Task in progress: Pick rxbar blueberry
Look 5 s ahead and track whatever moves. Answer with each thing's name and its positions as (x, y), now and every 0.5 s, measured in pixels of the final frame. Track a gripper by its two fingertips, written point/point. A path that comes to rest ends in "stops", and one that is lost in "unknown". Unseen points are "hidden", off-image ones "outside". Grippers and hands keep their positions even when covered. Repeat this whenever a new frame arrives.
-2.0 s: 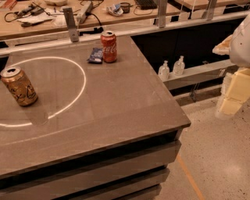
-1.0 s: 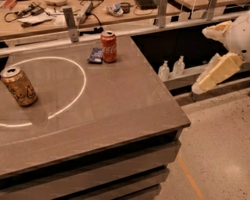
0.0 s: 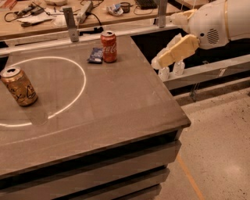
robot gripper: (154, 66)/(171, 18) (146, 68)/(165, 30) (146, 70)/(165, 34) (139, 76)/(158, 41) (128, 82)/(147, 48) (120, 82)/(138, 50) (111, 82)/(129, 51) (104, 81)/(123, 52) (98, 79)/(116, 51) (94, 80)/(108, 52) (91, 81)/(104, 54)

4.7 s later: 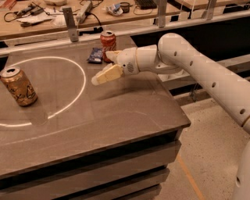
blue rxbar snack bar: (96, 56) (96, 56) (96, 56) (96, 56) (96, 56) (96, 56) (96, 56) (96, 56) (93, 56) (89, 57) (88, 57)
red Coca-Cola can: (109, 47) (109, 47) (109, 47) (109, 46) (111, 45) (112, 45) (114, 44) (118, 43) stops
robot gripper: (93, 82)/(107, 54) (90, 81)/(103, 54) (88, 80)/(101, 54) (86, 80)/(100, 54) (85, 78)/(100, 54) (85, 77)/(102, 54) (85, 75)/(104, 52) (86, 72)/(106, 49) (86, 68)/(101, 50) (86, 65)/(97, 51) (85, 66)/(98, 48)

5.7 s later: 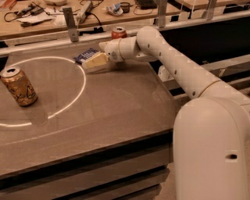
robot gripper: (84, 66)/(100, 45) (84, 65)/(102, 41) (82, 62)/(98, 42) (83, 56)/(88, 48) (82, 53)/(84, 50) (81, 52)/(83, 50) (85, 53)/(86, 49) (83, 59)/(93, 45) (84, 64)/(99, 41) (85, 67)/(104, 39) (84, 66)/(103, 40)

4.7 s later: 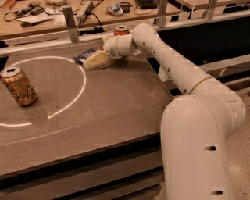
blue rxbar snack bar: (86, 57) (86, 57) (86, 57) (74, 58) stops
robot gripper: (85, 66)/(104, 39) (83, 65)/(100, 42) (83, 62)/(94, 47) (85, 57)/(87, 52) (87, 54)/(88, 50) (88, 52)/(88, 49) (86, 51)/(87, 48) (81, 54)/(85, 45) (79, 60)/(89, 41) (78, 65)/(91, 39) (77, 66)/(87, 44)

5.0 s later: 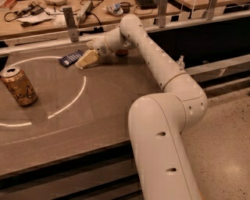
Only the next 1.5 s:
blue rxbar snack bar: (73, 58) (72, 59) (68, 60) (64, 61)
robot gripper: (77, 66)/(87, 44) (75, 64)/(81, 50) (76, 60)/(79, 52) (78, 56)/(79, 53)

